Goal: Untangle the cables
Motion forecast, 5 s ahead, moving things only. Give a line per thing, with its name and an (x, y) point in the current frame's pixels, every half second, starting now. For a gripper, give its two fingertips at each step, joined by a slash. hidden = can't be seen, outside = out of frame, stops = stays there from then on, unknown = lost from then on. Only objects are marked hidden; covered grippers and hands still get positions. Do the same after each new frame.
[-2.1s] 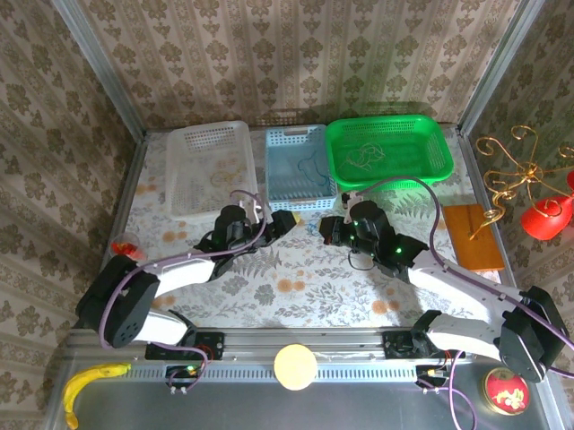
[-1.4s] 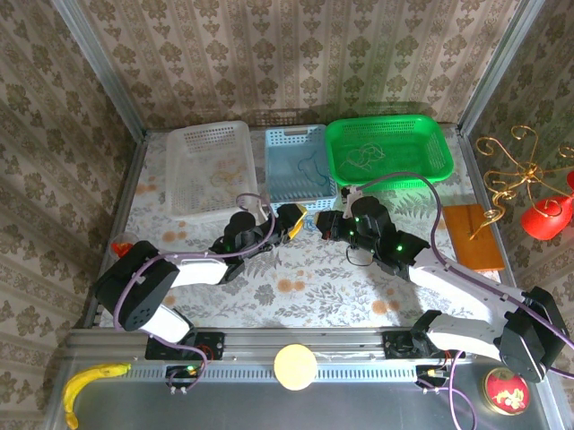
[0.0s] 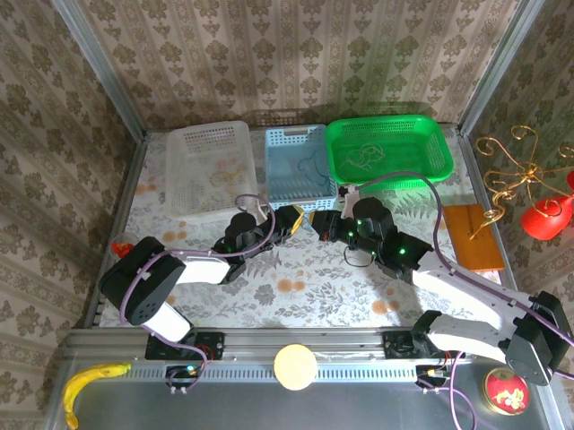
blue cable: (309, 223) (306, 219) (304, 213) (293, 207) (281, 201) (268, 195) (269, 192) (256, 184) (268, 178) (290, 175) (312, 173)
white cable: (314, 230) (314, 229) (319, 228) (319, 230) (317, 231) (316, 233) (316, 234) (259, 222) (282, 221) (302, 214) (314, 204)
robot's left gripper: (301, 215)/(303, 210) (300, 210)/(300, 210) (294, 204)/(294, 203) (281, 185)/(281, 185) (251, 166)/(251, 165) (229, 155)/(229, 155) (235, 153)/(235, 152) (243, 147)/(243, 146) (250, 139)/(250, 139) (281, 139)/(281, 139) (304, 140)/(304, 140)
robot's right gripper: (311, 216)/(312, 216) (312, 215)/(313, 215) (331, 229)/(331, 229) (336, 238)/(337, 239) (341, 245)/(341, 245) (342, 243)/(342, 244) (339, 245)/(342, 246) (343, 254)/(347, 255) (329, 245)/(345, 248) (303, 225)/(319, 222) (294, 216)/(310, 212)

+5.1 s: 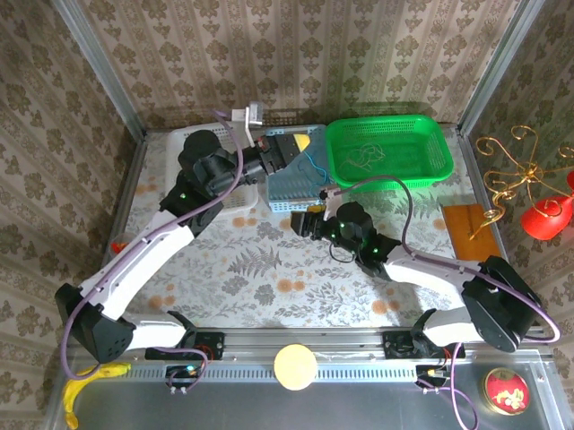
blue cable: (317, 173) (309, 159) (301, 145) (296, 144) (297, 174) (293, 183) stops
white cable: (317, 202) (315, 222) (314, 241) (313, 257) (313, 257) (313, 257) (324, 234) (343, 195) (358, 164) (362, 164) (365, 165)
robot's left gripper: (307, 139)/(307, 139) (316, 118)/(316, 118) (291, 80)/(291, 80) (292, 89)/(292, 89) (295, 137)/(308, 137) (274, 136)/(297, 141) (234, 160)/(257, 159) (218, 163)/(241, 160) (210, 162)/(232, 155) (157, 202)/(188, 194) (165, 196)/(195, 192)
robot's right gripper: (292, 213)/(308, 209) (303, 220)/(308, 220) (312, 233)/(321, 233) (319, 216)/(334, 217) (322, 230)/(338, 231) (316, 251)/(332, 252) (316, 255)/(316, 255) (345, 156)/(346, 156) (343, 149)/(373, 156) (355, 203)/(387, 201) (386, 209)/(417, 209)

